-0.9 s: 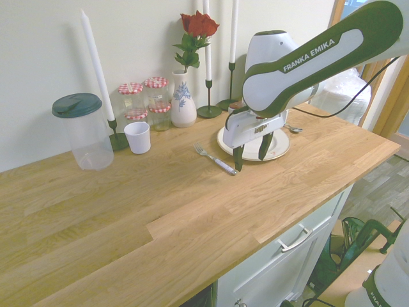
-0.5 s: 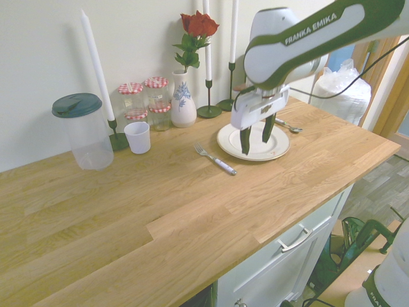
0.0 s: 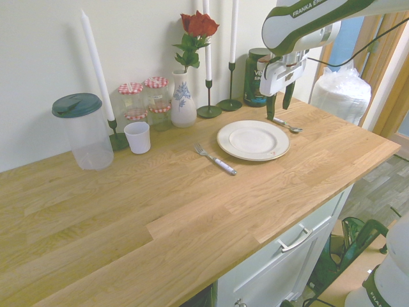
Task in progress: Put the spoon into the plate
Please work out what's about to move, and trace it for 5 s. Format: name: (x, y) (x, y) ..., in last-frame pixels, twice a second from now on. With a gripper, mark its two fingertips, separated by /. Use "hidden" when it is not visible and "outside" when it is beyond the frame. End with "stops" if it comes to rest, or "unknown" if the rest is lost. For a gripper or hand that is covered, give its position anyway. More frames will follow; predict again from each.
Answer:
spoon with white handle: (286, 125) (286, 125) (286, 125) (286, 125) (286, 125) (286, 125) (285, 125) (287, 123) (284, 105) (275, 120) (265, 135)
robot gripper: (271, 120)/(285, 109) (280, 118)/(292, 109) (282, 118)/(293, 109) (277, 122)/(288, 114) (271, 124)/(282, 118) (270, 124)/(277, 119) (272, 123)/(275, 120) (274, 121)/(278, 118) (266, 102)/(270, 98) (258, 117)/(263, 114) (250, 132)/(255, 129)

